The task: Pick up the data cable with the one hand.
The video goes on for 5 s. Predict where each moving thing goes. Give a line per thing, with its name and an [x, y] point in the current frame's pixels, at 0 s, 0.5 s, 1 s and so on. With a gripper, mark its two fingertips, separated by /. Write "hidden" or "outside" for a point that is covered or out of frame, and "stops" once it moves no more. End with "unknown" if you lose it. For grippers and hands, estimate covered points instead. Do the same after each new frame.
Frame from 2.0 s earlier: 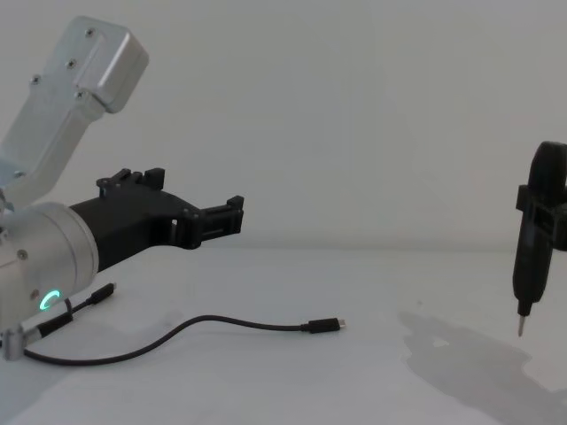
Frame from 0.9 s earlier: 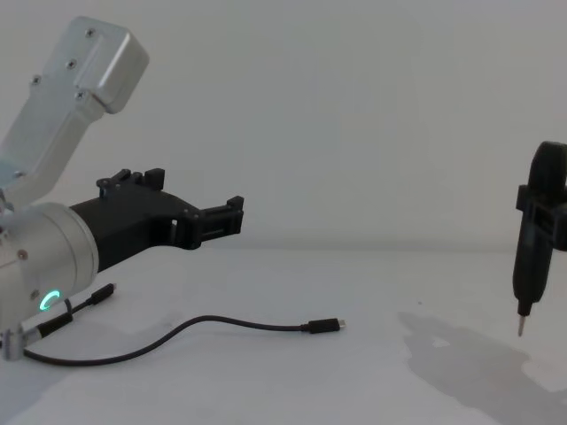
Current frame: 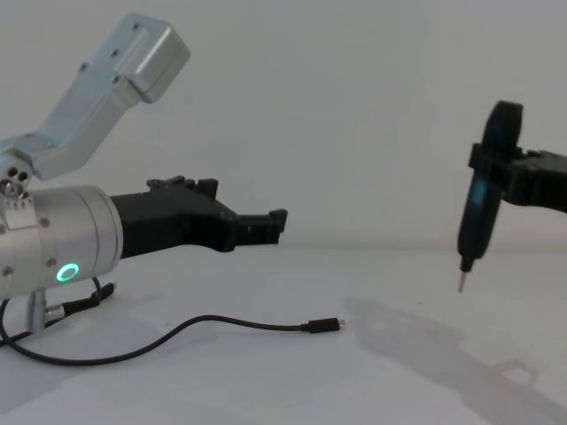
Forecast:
black voltage tester pen: [486, 186] [464, 169] [456, 164] [453, 162] stops
left gripper: [280, 221]/[209, 189] [278, 252]/[215, 218] [273, 275]/[213, 241] [268, 295]/[208, 263] [262, 315]/[204, 282] [258, 325]/[200, 295] [255, 336]/[198, 305] [245, 339]/[186, 311] [247, 343]/[188, 317] [241, 346]/[182, 320] [235, 343]/[186, 321]
right gripper: [476, 157]/[496, 155] [451, 140]/[471, 139] [444, 134]/[464, 134] [441, 131]/[460, 131] stops

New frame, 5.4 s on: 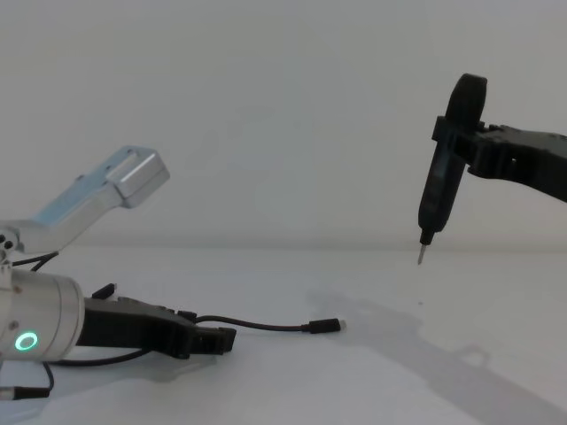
black voltage tester pen: [450, 160] [448, 163] [425, 178] [390, 201] [377, 213] [370, 223] [364, 231] [366, 228] [358, 224] [350, 223] [348, 222]
left gripper: [229, 340]/[189, 322] [226, 339]/[191, 324] [223, 338]/[193, 325] [219, 337]/[195, 326] [216, 336]/[197, 327] [213, 335]/[199, 328] stops
right gripper: [439, 128]/[458, 128] [436, 132]/[456, 132] [414, 147]/[433, 147] [379, 171]/[397, 170] [366, 185]/[384, 182] [359, 195]/[376, 192] [354, 203]/[371, 200] [355, 201]/[372, 198] [347, 197]/[364, 194] [340, 197]/[357, 194] [337, 196]/[354, 193]

